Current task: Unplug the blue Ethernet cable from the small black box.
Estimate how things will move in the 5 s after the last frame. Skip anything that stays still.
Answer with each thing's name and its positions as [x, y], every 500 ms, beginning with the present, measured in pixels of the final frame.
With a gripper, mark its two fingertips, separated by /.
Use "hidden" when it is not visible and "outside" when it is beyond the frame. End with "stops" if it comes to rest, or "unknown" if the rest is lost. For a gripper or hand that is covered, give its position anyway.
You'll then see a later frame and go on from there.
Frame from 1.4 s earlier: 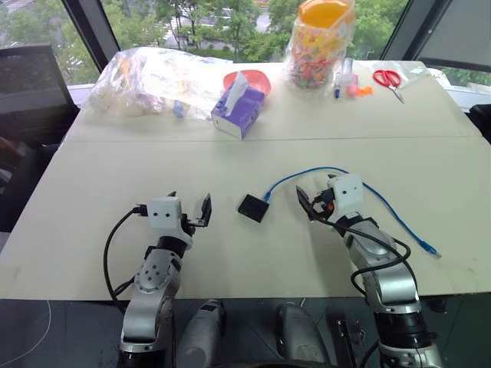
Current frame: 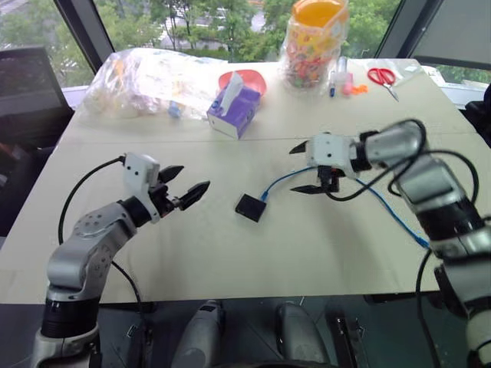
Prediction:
small black box: [251, 208] [246, 208] [243, 206] [236, 205] [229, 157] [220, 140] [217, 144] [215, 150] [206, 162] stops
blue Ethernet cable: [361, 183] [356, 182] [353, 181] [345, 180] [341, 181] [328, 176] [324, 175] [323, 176] [326, 181] [327, 184] [328, 185]
left gripper: [184, 166]/[210, 182] [192, 167]/[216, 187] [188, 170]/[215, 187] [185, 172]/[213, 188] [187, 150]/[215, 163] [205, 144]/[228, 157] [211, 146]/[227, 156] [213, 148]/[221, 155] [208, 159]/[212, 165] stops
right gripper: [290, 189]/[289, 153] [273, 195]/[251, 169] [275, 205]/[249, 182] [256, 197]/[246, 189] [245, 157]/[243, 152] [238, 142]/[238, 136] [235, 145]/[235, 139] [234, 150]/[234, 145] [238, 184]/[239, 153] [239, 178]/[240, 150] [233, 170]/[233, 152]

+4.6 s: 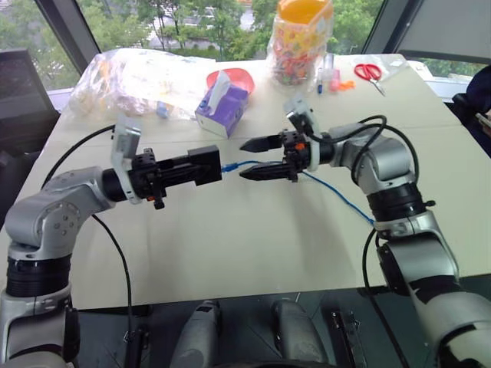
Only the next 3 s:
small black box: [205, 165] [206, 164] [207, 163] [207, 165] [206, 171] [219, 170] [235, 166]
blue Ethernet cable: [327, 185] [328, 185] [329, 185] [333, 185] [338, 186] [371, 179] [390, 176]
left gripper: [209, 163]/[211, 169] [210, 162]/[212, 168] [210, 161]/[212, 167] [211, 164]/[213, 170] [210, 170]/[213, 176] [222, 168]/[225, 174] [236, 163]/[240, 170]
right gripper: [239, 174]/[239, 149] [232, 171]/[232, 153] [227, 175]/[227, 159] [230, 172]/[230, 164] [239, 169]/[240, 163] [271, 155]/[273, 151] [290, 144]/[292, 142]

